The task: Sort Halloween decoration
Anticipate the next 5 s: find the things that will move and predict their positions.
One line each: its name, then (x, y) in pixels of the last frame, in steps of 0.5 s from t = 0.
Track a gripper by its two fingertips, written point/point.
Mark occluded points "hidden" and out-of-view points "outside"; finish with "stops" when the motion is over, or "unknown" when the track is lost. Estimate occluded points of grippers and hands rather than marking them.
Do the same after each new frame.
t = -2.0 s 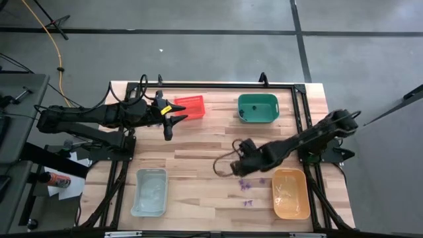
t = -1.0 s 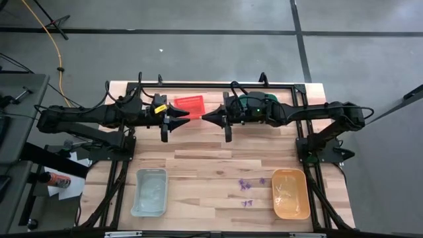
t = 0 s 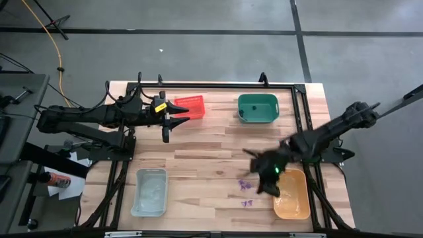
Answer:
robot's right gripper: (258, 193)/(258, 193) (285, 201)/(285, 201) (283, 201)/(285, 198) (263, 204)/(263, 196) (249, 205)/(247, 198) (251, 203)/(249, 196) (251, 203)/(250, 197) (250, 203)/(249, 199) (250, 203)/(250, 200) (253, 199)/(253, 199) (234, 153)/(234, 153)

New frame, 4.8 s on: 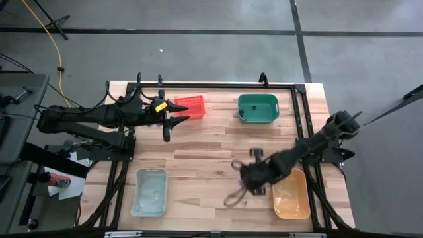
robot's left gripper: (189, 109)/(190, 116) (189, 110)/(190, 117) (189, 110)/(190, 117) (188, 104)/(189, 110) (189, 96)/(192, 102) (184, 87)/(187, 93) (176, 80)/(180, 85) (168, 85)/(172, 87) (158, 96)/(162, 96) (155, 101)/(159, 101) (156, 105)/(160, 104)
robot's right gripper: (248, 172)/(248, 172) (207, 126)/(207, 126) (201, 107)/(201, 107) (202, 106)/(202, 106) (195, 99)/(195, 99) (191, 105)/(193, 105) (196, 95)/(203, 91) (228, 85)/(235, 80) (232, 107)/(239, 106) (226, 99)/(232, 97) (226, 100)/(232, 97)

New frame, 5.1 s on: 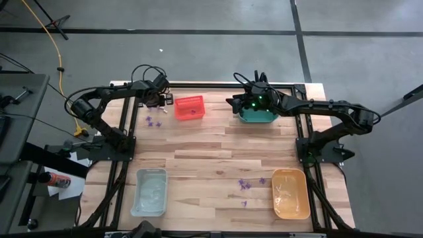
robot's left gripper: (156, 104)/(160, 104) (156, 104)/(159, 104) (157, 104)/(160, 103) (157, 105)/(160, 104) (157, 106)/(160, 106) (158, 106)/(159, 106) (158, 100)/(158, 100) (174, 85)/(174, 85) (187, 89)/(187, 89) (189, 96)/(189, 96) (188, 106)/(189, 106)

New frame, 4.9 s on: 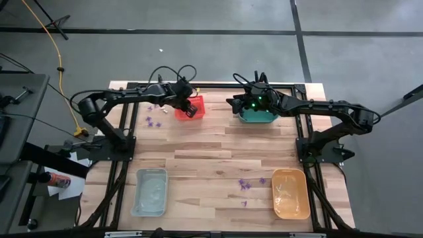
small white decoration: (165, 111) (165, 111) (165, 111) (165, 111) (165, 111) hidden hidden hidden hidden (198, 109) (222, 134)
robot's left gripper: (188, 105)/(189, 105) (177, 91)/(182, 94) (154, 105)/(160, 104) (160, 107)/(165, 105) (162, 113)/(167, 109) (164, 113)/(165, 112) (163, 112)/(163, 112) (168, 102)/(168, 102) (188, 98)/(188, 98) (189, 97)/(189, 97) (211, 130)/(211, 130)
robot's right gripper: (226, 100)/(233, 97) (226, 100)/(233, 97) (226, 100)/(233, 97) (226, 100)/(233, 97) (226, 100)/(233, 97) (226, 100)/(233, 97) (227, 100)/(233, 97) (227, 100)/(233, 97) (221, 100)/(226, 95) (219, 101)/(222, 95) (220, 85)/(223, 81)

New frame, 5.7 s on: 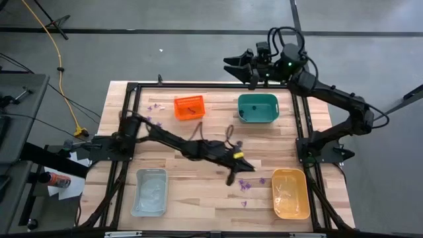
small white decoration: (255, 169) (279, 183) (286, 192) stops
robot's left gripper: (255, 171)/(255, 171) (278, 184)/(278, 185) (277, 180)/(277, 185) (249, 147)/(248, 155) (209, 124)/(209, 130) (184, 108)/(183, 115) (187, 105)/(187, 111) (190, 105)/(191, 112) (190, 106)/(191, 113) (173, 91)/(178, 95) (157, 102)/(161, 106)
robot's right gripper: (225, 67)/(225, 60) (227, 67)/(227, 60) (227, 68)/(227, 61) (227, 66)/(228, 59) (227, 67)/(228, 59) (224, 106)/(228, 99) (232, 120)/(234, 110) (227, 123)/(230, 117) (224, 120)/(226, 111) (224, 111)/(228, 103) (224, 111)/(228, 104)

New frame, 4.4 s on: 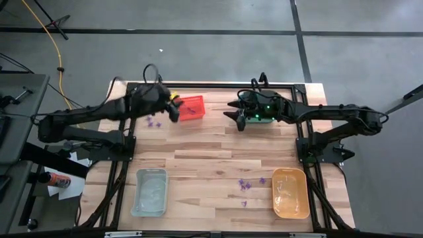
robot's left gripper: (179, 97)/(184, 101) (157, 101)/(161, 105) (161, 104)/(162, 109) (163, 103)/(164, 108) (162, 101)/(164, 106) (163, 107)/(164, 112) (163, 107)/(164, 112) (162, 112)/(163, 115) (162, 116)/(162, 117) (161, 116)/(161, 116) (165, 107)/(166, 108)

